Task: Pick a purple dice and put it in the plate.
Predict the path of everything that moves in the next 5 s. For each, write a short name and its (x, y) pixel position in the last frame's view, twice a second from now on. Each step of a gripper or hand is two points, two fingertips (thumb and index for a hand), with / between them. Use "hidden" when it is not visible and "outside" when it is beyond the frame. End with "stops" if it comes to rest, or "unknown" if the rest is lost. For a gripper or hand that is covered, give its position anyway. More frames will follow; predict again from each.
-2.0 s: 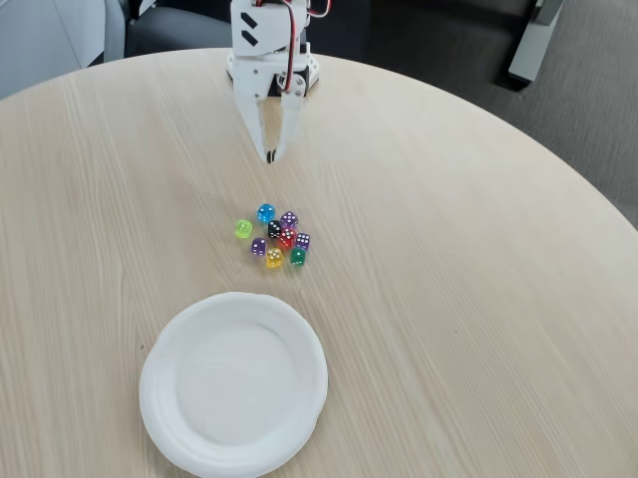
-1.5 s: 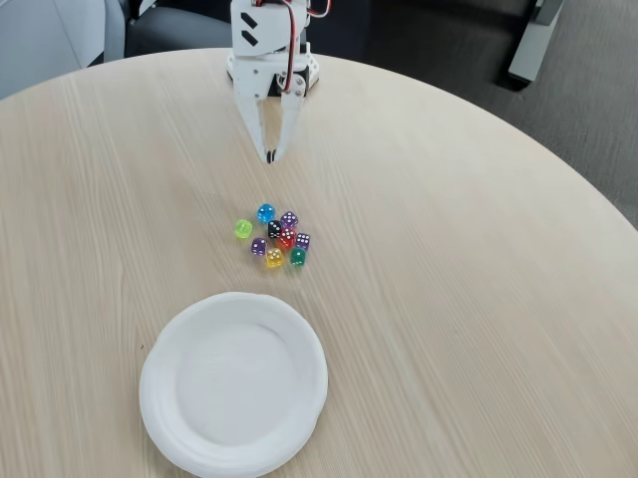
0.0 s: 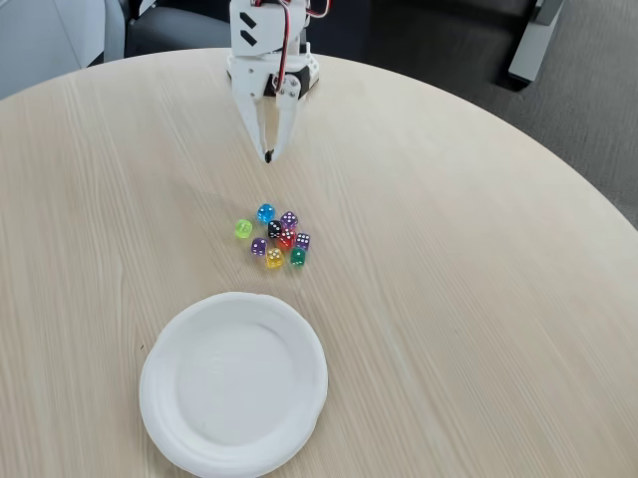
black die: (274, 229) (274, 229) (274, 229) (274, 229) (274, 229) (274, 229) (274, 229) (274, 229) (260, 227) (251, 225) (251, 225)
gripper: (276, 160)/(276, 160) (277, 158)/(277, 158) (277, 175)/(277, 175) (277, 176)/(277, 176) (278, 198)/(278, 198) (315, 195)/(315, 195) (319, 209)/(319, 209) (324, 220)/(324, 220) (281, 237)/(281, 237) (298, 235)/(298, 235) (315, 234)/(302, 246)

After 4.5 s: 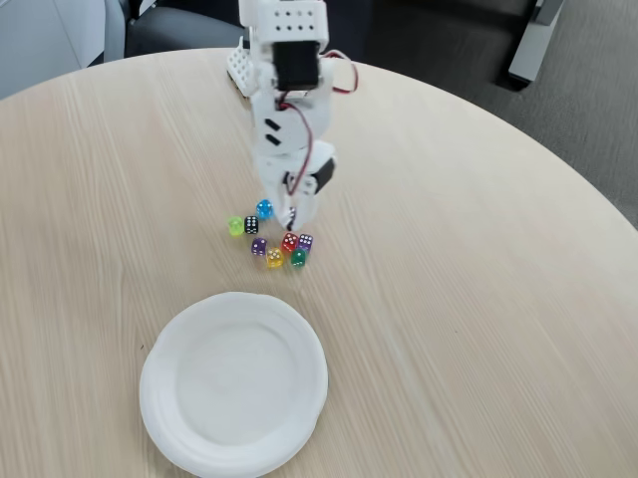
purple die: (305, 243) (305, 243) (305, 243) (305, 243) (305, 243) (302, 242) (296, 233) (290, 226) (288, 225) (288, 225) hidden
gripper: (298, 235)/(298, 235) (315, 234)/(302, 246) (315, 235)/(287, 254) (316, 235)/(286, 252) (319, 240)/(288, 257) (323, 257)/(291, 273) (323, 259)/(291, 274) (317, 241)/(282, 258) (336, 253)/(296, 271) (338, 253)/(294, 272) (283, 275)/(233, 288)

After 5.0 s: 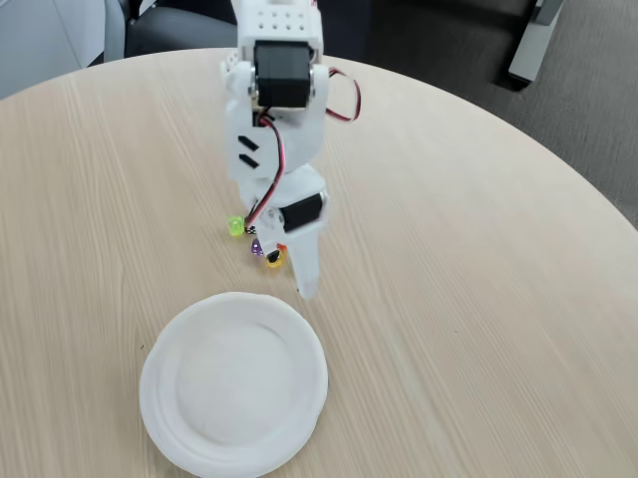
gripper: (283, 275)/(233, 288) (359, 264)/(318, 283) (337, 230)/(303, 251) (277, 212)/(242, 232) (267, 211)/(230, 229) (288, 212)/(254, 228) (293, 212)/(274, 221) (292, 211)/(270, 222) (291, 211)/(284, 214) (291, 211)/(275, 219) (291, 211)/(260, 225)

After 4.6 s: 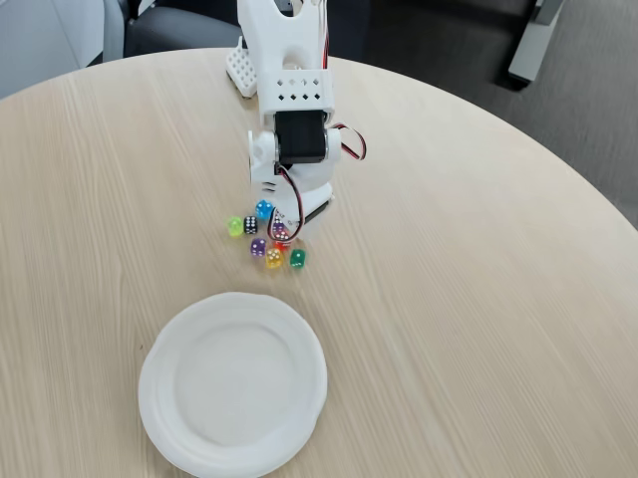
purple die: hidden hidden hidden (314, 216) (314, 216) (316, 214) (309, 208) (293, 201) hidden (147, 225) (230, 249)
human hand: outside outside outside outside outside outside outside outside (624, 469)/(594, 453) (608, 456)/(578, 426) (568, 476)/(520, 476)
gripper: (291, 211)/(268, 222) (291, 211)/(260, 225) (293, 211)/(262, 225) (313, 209)/(289, 222) (314, 208)/(306, 213) (314, 209)/(308, 211) (325, 204)/(319, 207) (263, 204)/(256, 206) (220, 218)/(213, 220) (152, 229)/(144, 229) (231, 253)/(223, 254)

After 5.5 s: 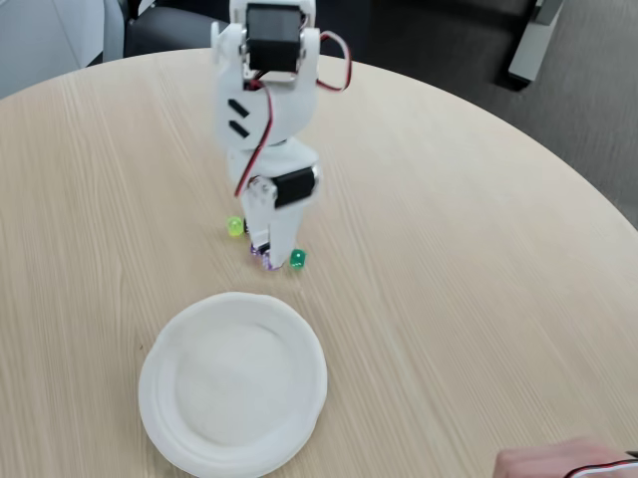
purple die: (271, 261) (274, 272) (230, 285) (224, 307) (216, 314) (213, 321) (224, 330) (231, 338) stops
human hand: (548, 476)/(500, 476) (533, 476)/(490, 476) (518, 463)/(475, 453) (514, 446)/(471, 441) (511, 436)/(471, 432) (513, 429)/(472, 429) (517, 435)/(477, 433) (590, 469)/(546, 467) outside outside outside
gripper: (277, 265)/(270, 266) (279, 277)/(272, 279) (235, 288)/(228, 290) (227, 310)/(219, 312) (222, 314)/(214, 316) (217, 324)/(210, 327) (217, 325)/(198, 332) (225, 303)/(225, 303) (255, 188)/(255, 188) (261, 23)/(261, 23) (267, 16)/(267, 16)

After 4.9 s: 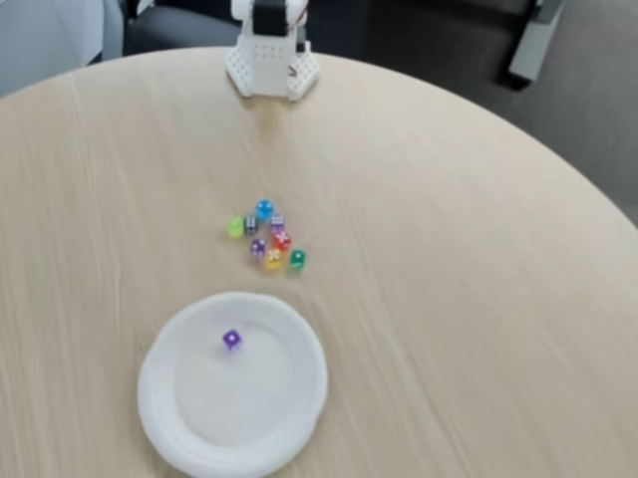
gripper: (268, 0)/(268, 0) (266, 80)/(266, 80) (264, 123)/(264, 123) (264, 142)/(264, 142) (265, 153)/(265, 153) (265, 156)/(265, 156) stops

